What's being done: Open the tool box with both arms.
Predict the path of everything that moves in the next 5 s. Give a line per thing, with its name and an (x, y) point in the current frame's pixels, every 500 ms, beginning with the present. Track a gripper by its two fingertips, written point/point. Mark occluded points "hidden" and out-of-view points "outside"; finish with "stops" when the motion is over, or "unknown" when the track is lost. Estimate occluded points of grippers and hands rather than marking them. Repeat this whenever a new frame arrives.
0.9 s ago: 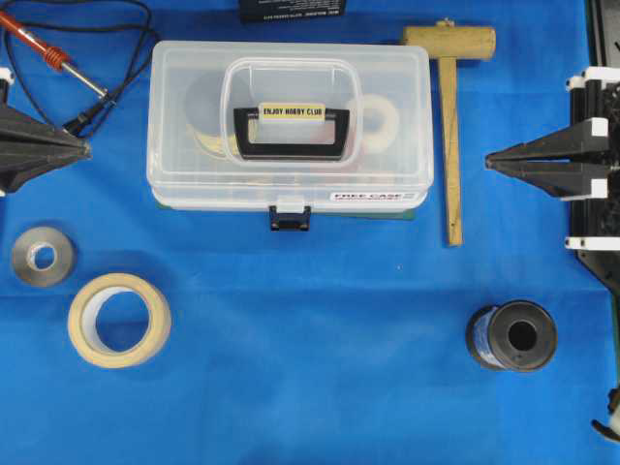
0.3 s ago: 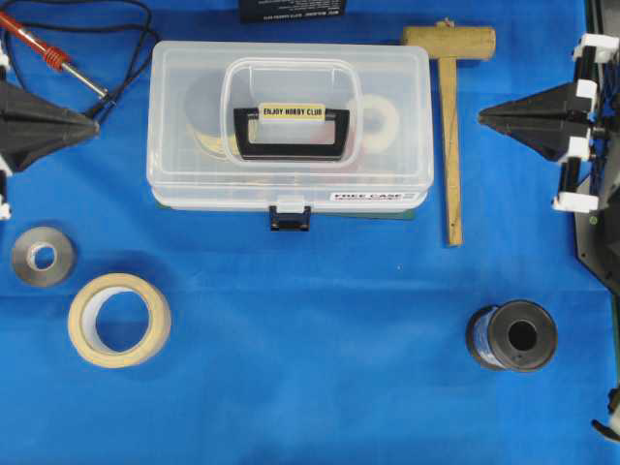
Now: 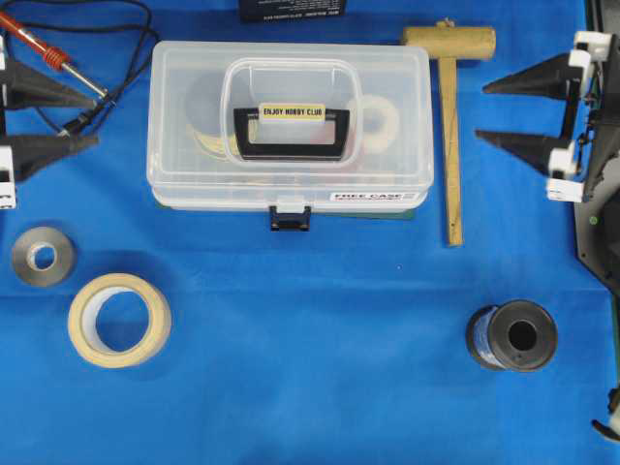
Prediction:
clear plastic tool box lid: (290, 120) (290, 120) (290, 120) (290, 120) (291, 114) (290, 105) (292, 94) (290, 73) (290, 51) (289, 36) (289, 23)
robot's left gripper: (95, 99)/(99, 141) (107, 99)/(118, 169) (138, 105)/(151, 171) (148, 110)/(161, 176) (145, 100)/(157, 168) (133, 72)/(150, 141) (131, 57)/(149, 127) (115, 15)/(142, 84) outside/(139, 48) outside/(132, 6) outside
robot's right gripper: (475, 141)/(488, 86) (461, 164)/(478, 103) (434, 163)/(450, 104) (427, 168)/(441, 107) (432, 161)/(447, 99) (436, 148)/(452, 83) (439, 131)/(458, 66) (440, 99)/(465, 34) (445, 64)/(475, 2) (448, 28)/outside outside

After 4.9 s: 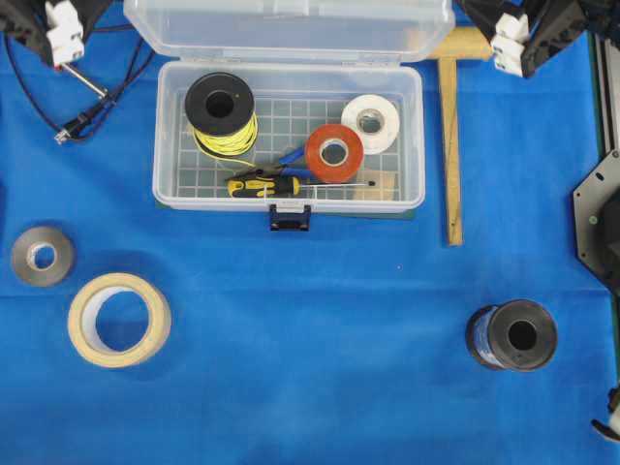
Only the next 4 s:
clear plastic tool box lid: (289, 23) (290, 17) (291, 16) (292, 11) stops
robot's left gripper: outside outside outside outside outside (131, 51)/(146, 128) (128, 106)/(130, 186) (80, 127)/(80, 202) (74, 131)/(74, 204)
robot's right gripper: (444, 1)/outside outside outside outside outside (432, 129)/(451, 63) (448, 178)/(456, 109) (492, 196)/(500, 130) (491, 199)/(499, 135)

